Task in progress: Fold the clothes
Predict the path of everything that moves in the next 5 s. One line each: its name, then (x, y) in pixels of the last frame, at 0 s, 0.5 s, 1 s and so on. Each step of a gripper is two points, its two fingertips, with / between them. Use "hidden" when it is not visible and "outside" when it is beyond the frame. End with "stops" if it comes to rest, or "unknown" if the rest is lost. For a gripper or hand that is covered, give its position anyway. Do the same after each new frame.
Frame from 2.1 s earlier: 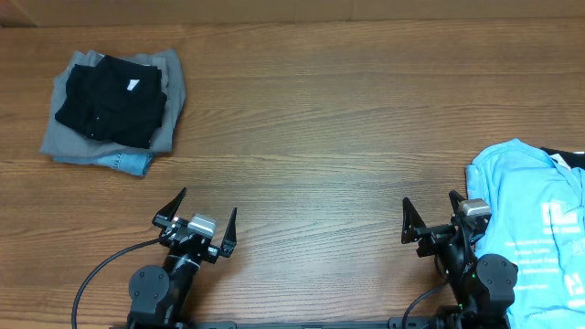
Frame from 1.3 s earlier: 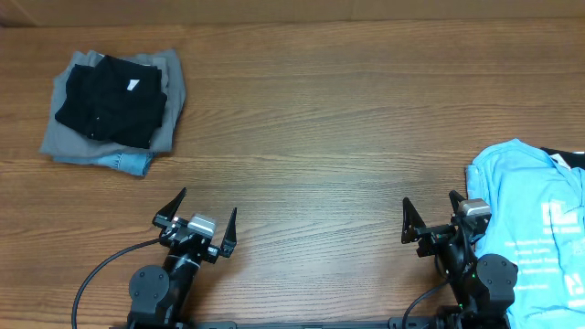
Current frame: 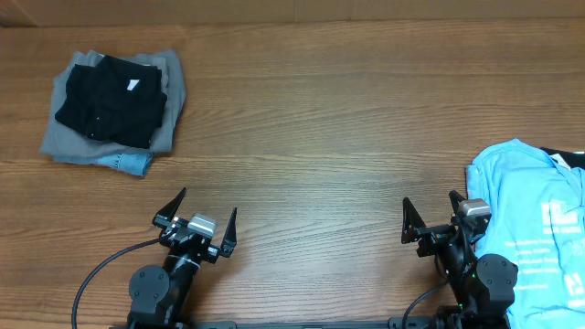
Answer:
light blue printed T-shirt: (536, 236) (536, 236) (536, 236) (536, 236) (536, 236) (535, 236) (529, 232) (516, 223) (487, 224) (472, 225) (472, 225)
loose black garment: (561, 212) (561, 212) (561, 212) (561, 212) hidden hidden (561, 212) (560, 212) (544, 211) (535, 210) (535, 210)
robot's left gripper: (185, 190)/(233, 207) (200, 193)/(245, 212) (202, 186)/(249, 217) (201, 140)/(248, 156) (209, 149)/(253, 161) (207, 149)/(251, 160) (205, 150)/(250, 162) (205, 152)/(249, 163) (205, 152)/(249, 163) (233, 146)/(273, 161) (338, 166)/(362, 190)
robot's right gripper: (405, 201)/(449, 193) (399, 204)/(442, 193) (402, 204)/(444, 187) (399, 163)/(439, 174) (468, 153)/(502, 184) (465, 178)/(474, 186) (467, 161)/(467, 161) (422, 142)/(422, 142) (330, 140)/(332, 141) (384, 119)/(395, 127) (455, 140)/(464, 152)

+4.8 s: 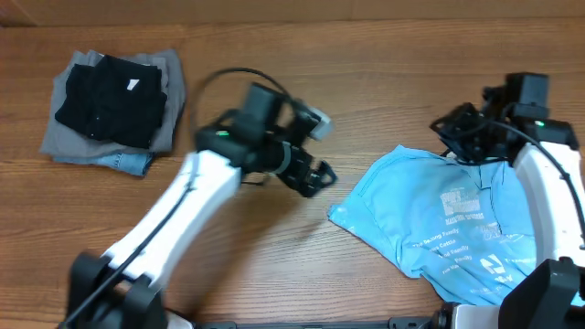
light blue printed T-shirt: (472, 225) (472, 225) (472, 225) (470, 222) (465, 220) (465, 220) (448, 214) (363, 207) (356, 212) stops
robot's left gripper: (306, 155)/(336, 179) (336, 189)/(358, 207) (354, 207)/(367, 219) (341, 183)/(341, 183) (333, 162)/(333, 162) (332, 163)/(332, 163) (305, 145)/(305, 145) (201, 124)/(202, 124) (194, 88)/(221, 92) (324, 108)/(349, 129) (342, 130)/(342, 130)
robot's right gripper: (433, 128)/(443, 139) (457, 141)/(467, 153) (457, 140)/(468, 154) (473, 147)/(488, 163) (543, 186)/(544, 188) (559, 194)/(559, 194) outside outside outside (547, 85)/(550, 104) (538, 106)/(545, 126)

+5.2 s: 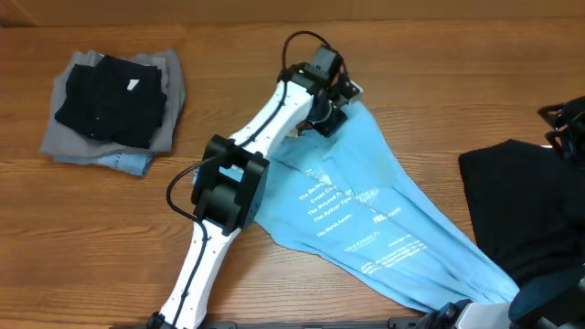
light blue printed T-shirt: (356, 210) (312, 179) stops
loose black garment: (530, 212) (528, 218) (528, 218) (528, 218) (530, 218) (539, 218) (539, 218) (541, 218) (543, 219) (547, 219) (556, 219)
robot's left gripper: (333, 125)/(333, 125) (214, 88)/(214, 88) (222, 63)/(238, 65) (222, 50)/(243, 54) (224, 49)/(246, 54) (223, 57)/(246, 61) (222, 58)/(246, 63) (223, 58)/(248, 63) (227, 59)/(251, 64) (231, 59)/(257, 64) (234, 59)/(260, 64)
robot's right gripper: (539, 113)/(548, 134) (500, 162)/(508, 182) (462, 205)/(463, 209) (488, 209)/(493, 225) (496, 260)/(498, 273) (555, 260)/(554, 268) (533, 249)/(533, 267) (560, 290)/(555, 311) (551, 266)/(549, 275) (553, 288)/(553, 288) outside

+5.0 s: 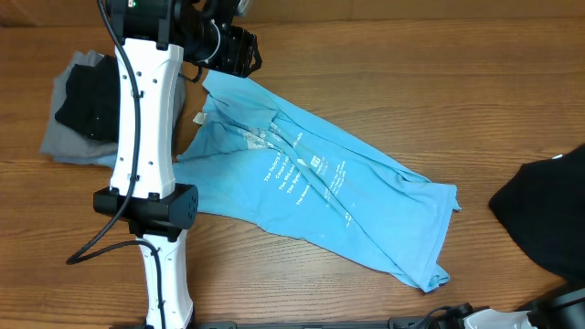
loose black garment: (556, 219) (556, 219) (556, 219) (559, 213) (562, 208) stops
robot's left gripper: (234, 59)/(260, 64) (233, 59)/(260, 64) (233, 59)/(260, 64) (239, 60)/(267, 66) (207, 48)/(246, 55) (192, 72)/(228, 75) (255, 101)/(280, 109) (260, 110)/(274, 117) (266, 115)/(266, 115) (258, 104)/(258, 104) (244, 84)/(244, 84)
robot's right gripper: outside (530, 193)/(531, 200) (537, 179)/(538, 182) outside outside (494, 103)/(505, 127) (449, 134)/(471, 155) (436, 165)/(457, 185) (437, 164)/(459, 183) (441, 179)/(459, 195) (437, 171)/(457, 190)

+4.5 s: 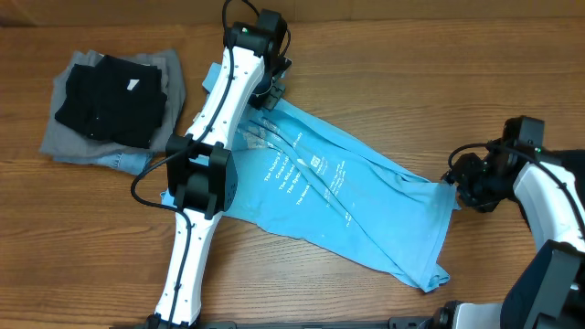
robot's left gripper: (258, 104)/(258, 104) (244, 84)/(244, 84) (246, 78)/(246, 78) (249, 69)/(249, 69) stops
robot's right gripper: (441, 179)/(459, 195) (437, 171)/(457, 190) (428, 152)/(444, 163) (412, 172)/(421, 177) (424, 176)/(440, 187) (420, 179)/(423, 181) (427, 218)/(438, 227) (433, 191)/(444, 200) (439, 168)/(452, 177) (429, 180)/(430, 180) (450, 151)/(450, 151)

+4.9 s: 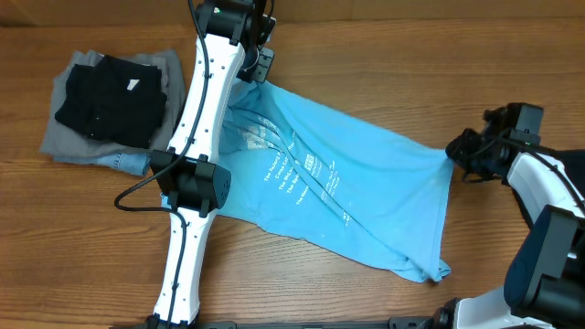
light blue printed T-shirt: (314, 172) (314, 173) (313, 173) (313, 174) (313, 174) (324, 163) (336, 152) stops
robot's left gripper: (249, 73)/(249, 73) (251, 72)/(252, 72) (252, 72)/(253, 73) (254, 73)/(255, 74) (254, 74)/(256, 74) (259, 53)/(261, 53) (235, 41)/(270, 49) (191, 39)/(236, 50) (209, 102)/(249, 107) (210, 163)/(234, 164) (240, 134)/(252, 134)
robot's right gripper: (450, 150)/(450, 150) (448, 170)/(470, 187) (434, 142)/(449, 151) (400, 145)/(417, 149) (403, 155)/(403, 155) (444, 65)/(444, 65) (434, 86)/(474, 99) (436, 102)/(470, 123) (434, 145)/(470, 171) (415, 192)/(436, 211) (430, 186)/(434, 192)

